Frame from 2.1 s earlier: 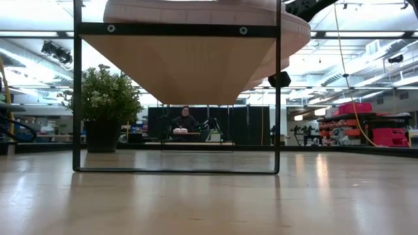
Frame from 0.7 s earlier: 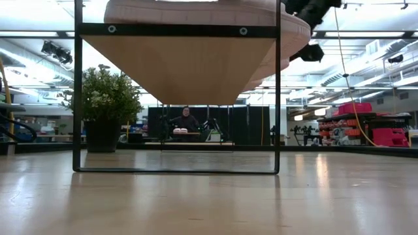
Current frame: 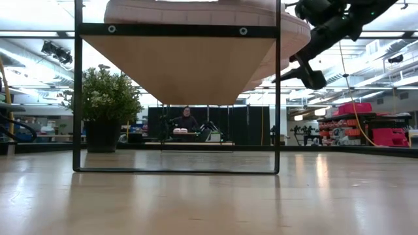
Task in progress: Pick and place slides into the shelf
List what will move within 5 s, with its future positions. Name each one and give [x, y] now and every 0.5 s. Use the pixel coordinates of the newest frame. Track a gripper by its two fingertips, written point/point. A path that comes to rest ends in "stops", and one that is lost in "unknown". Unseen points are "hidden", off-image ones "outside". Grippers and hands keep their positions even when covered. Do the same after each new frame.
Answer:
wooden shelf with black metal frame: [179, 80] [179, 80] [179, 80] [179, 80] [176, 78] [175, 78] [169, 76] stops
pink slide: [208, 23] [208, 23] [208, 23] [208, 23] [206, 20] [206, 19] [203, 14] stops
pink slide: [214, 55] [214, 55] [214, 55] [214, 55] [215, 52] [217, 51] [216, 48] [218, 47] stops
robot's right gripper: [263, 65]/[272, 82] [261, 69]/[270, 82] [253, 72]/[260, 85] [250, 79]/[256, 90] [252, 69]/[254, 72] [256, 73]/[258, 76] [252, 60]/[254, 63] [262, 70]/[264, 74] [264, 65]/[269, 75] [269, 52]/[276, 65] [264, 68]/[270, 78]

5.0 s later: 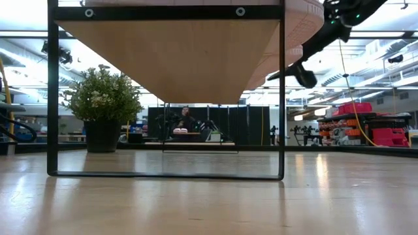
pink slide: [210, 70] [216, 69] [216, 69] [217, 69] stops
robot's right gripper: [263, 68]/[269, 78] [256, 75]/[257, 79] [247, 61]/[247, 63] [230, 73]/[231, 75] [236, 79]/[237, 80] [239, 81]/[241, 83] [242, 82]/[246, 88] [244, 86]/[246, 88] [246, 88]/[247, 88] [247, 88]/[249, 91] [247, 79]/[254, 87]

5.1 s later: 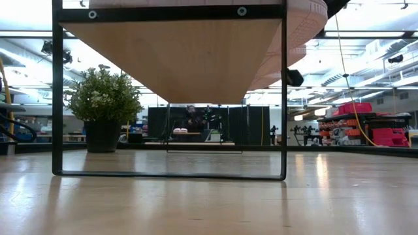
robot's left gripper: outside outside outside [141, 3]/[141, 3] outside [99, 4]/[99, 3] [101, 12]/[101, 12] [103, 24]/[103, 24] [102, 38]/[102, 38] [103, 54]/[103, 53] [104, 54]/[102, 51]
robot's right gripper: [249, 76]/[255, 84] [275, 48]/[276, 49] [291, 20]/[291, 20] [296, 19]/[296, 19] [294, 20]/[294, 21] [291, 26]/[291, 26] [289, 31]/[289, 31] [290, 31]/[290, 31] [293, 32]/[293, 32] [312, 22]/[312, 22] [331, 37]/[331, 37]

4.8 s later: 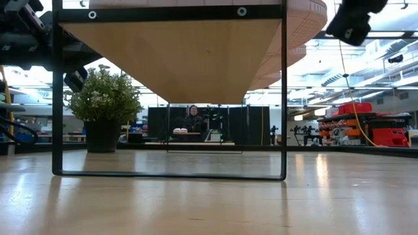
robot's right gripper: [327, 31]/[327, 31] [331, 46]/[331, 46] [329, 59]/[329, 59] [328, 64]/[328, 64] [328, 64]/[328, 64] [327, 53]/[327, 53] [334, 61]/[334, 61] [334, 61]/[334, 62] [335, 58]/[334, 59] stops

